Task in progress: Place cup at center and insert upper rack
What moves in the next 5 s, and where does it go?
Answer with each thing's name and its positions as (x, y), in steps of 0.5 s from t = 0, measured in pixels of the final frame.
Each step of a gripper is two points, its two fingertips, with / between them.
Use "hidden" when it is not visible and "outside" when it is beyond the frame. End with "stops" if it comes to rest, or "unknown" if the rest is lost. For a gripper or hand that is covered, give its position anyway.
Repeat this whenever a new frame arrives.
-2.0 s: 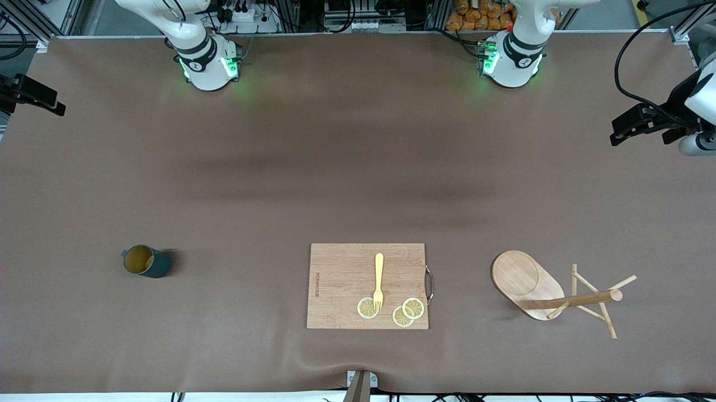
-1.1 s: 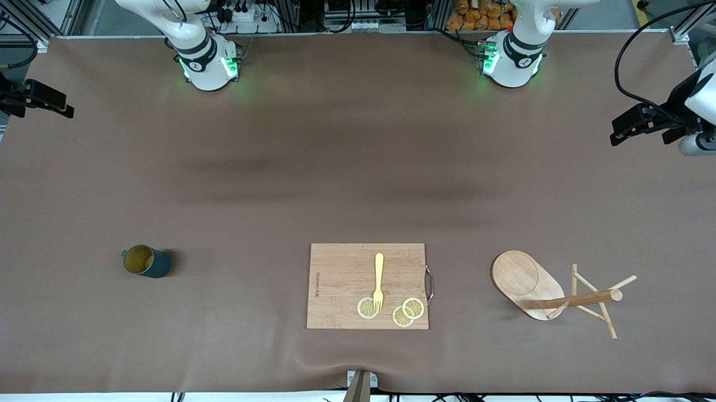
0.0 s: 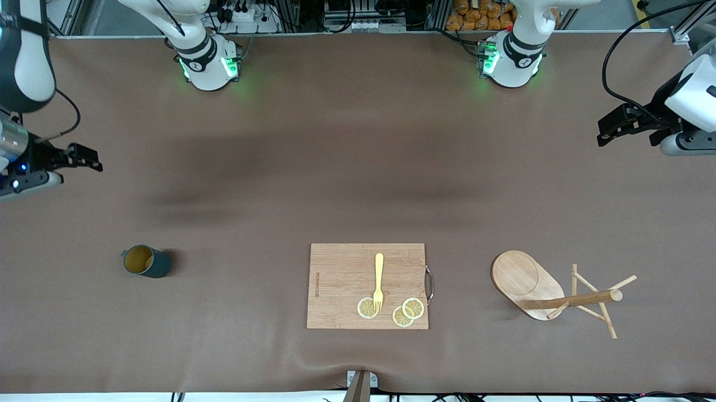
dark teal mug: (147, 261) (147, 261) (147, 261) (147, 262) (149, 264) (150, 266) (180, 257) (252, 234) (324, 211) (380, 180) (387, 182)
robot's right gripper: (62, 179)/(99, 168) (84, 226)/(118, 209) (127, 256)/(156, 238) (139, 260)/(167, 242) (150, 260)/(167, 250) (156, 259)/(158, 258) (167, 258)/(168, 257) (236, 235)/(237, 234) (334, 195)/(335, 193) (396, 165)/(397, 165) (398, 172)/(399, 171)

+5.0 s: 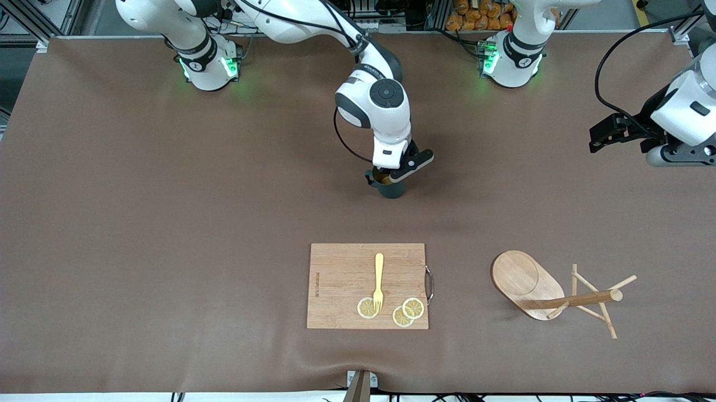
robot's left gripper: (593, 149)/(640, 148) (594, 149)/(641, 148) (587, 148)/(635, 148) (533, 161)/(578, 156) (480, 171)/(520, 158) (426, 176)/(459, 155) (398, 185)/(423, 159) (389, 186)/(410, 158) (382, 182)/(401, 151) (367, 175)/(386, 146) (335, 171)/(356, 147)
robot's right gripper: (398, 173)/(399, 172) (393, 177)/(402, 171) (389, 177)/(415, 161) (327, 185)/(361, 170) (224, 195)/(264, 184) (108, 185)/(151, 183) (20, 137)/(64, 138) (15, 126)/(62, 132) (24, 126)/(72, 129) (23, 127)/(71, 128) (25, 131)/(73, 128)

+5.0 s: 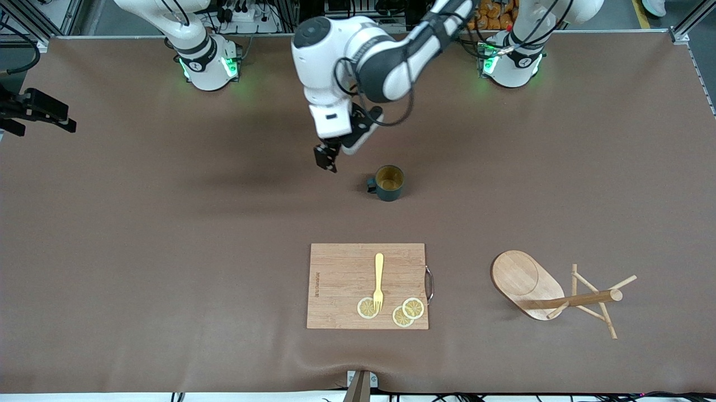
robot's left gripper: (333, 169)/(354, 146) (317, 164)/(341, 146) (313, 170)/(339, 157) (311, 178)/(338, 170) (330, 176)/(356, 169) (335, 177)/(361, 171) (342, 177)/(368, 172) (342, 181)/(366, 177) (344, 183)/(369, 179) (347, 186)/(371, 182) (349, 192)/(372, 188)

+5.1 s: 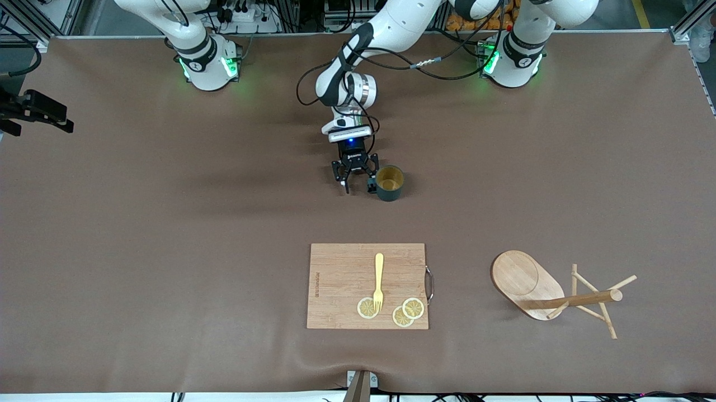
dark teal mug: (387, 183) (382, 185) (382, 181) (381, 175) (376, 163) (383, 162) (406, 176) (435, 199) (466, 215) (511, 231) (527, 237)
robot's left gripper: (349, 193)/(372, 189) (358, 196)/(366, 195) (366, 195)/(367, 195) (362, 188)/(363, 187) (355, 177)/(356, 176) (358, 176)/(360, 175) (379, 187)/(381, 186) (408, 211)/(409, 210) (452, 236)/(453, 235) (507, 257)/(507, 255) (539, 261)/(539, 259)

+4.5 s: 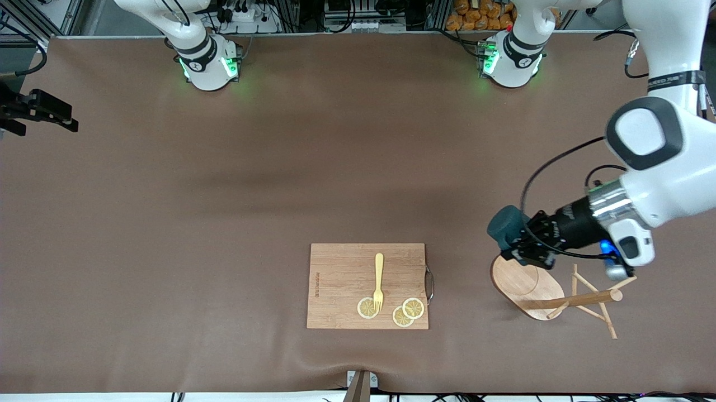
dark teal mug: (510, 231) (526, 237) (542, 243) (557, 249) (563, 254) (567, 257) (569, 257) (571, 258) (571, 260) (571, 265) (571, 270)
robot's left gripper: (504, 257)/(504, 255) (538, 261)/(537, 259) (559, 265)/(558, 264) (562, 270)/(561, 268) (568, 275)/(567, 274) (575, 275)/(574, 273) (578, 274)/(577, 273) (582, 273)/(581, 271) (590, 272)/(589, 271) (589, 275)/(588, 273) (600, 283)/(584, 271)

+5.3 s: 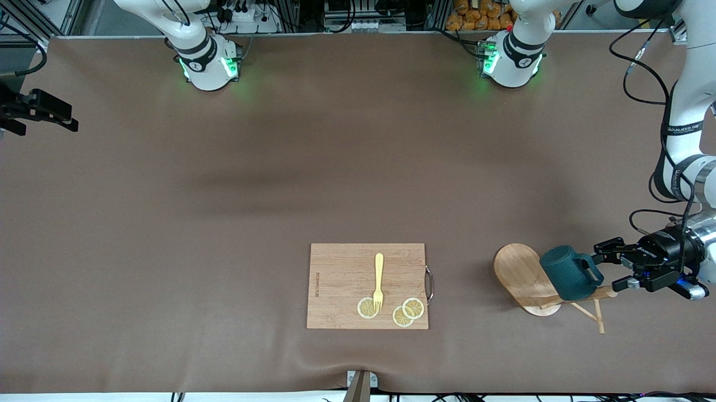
robot's left gripper: (615, 288)/(586, 267) (623, 284)/(594, 261) (634, 277)/(608, 254) (643, 257)/(629, 238) (616, 232)/(633, 219) (604, 216)/(641, 208) (608, 188)/(651, 182) (619, 167)/(667, 161) (613, 147)/(660, 142) (609, 143)/(658, 138) (602, 140)/(651, 137)

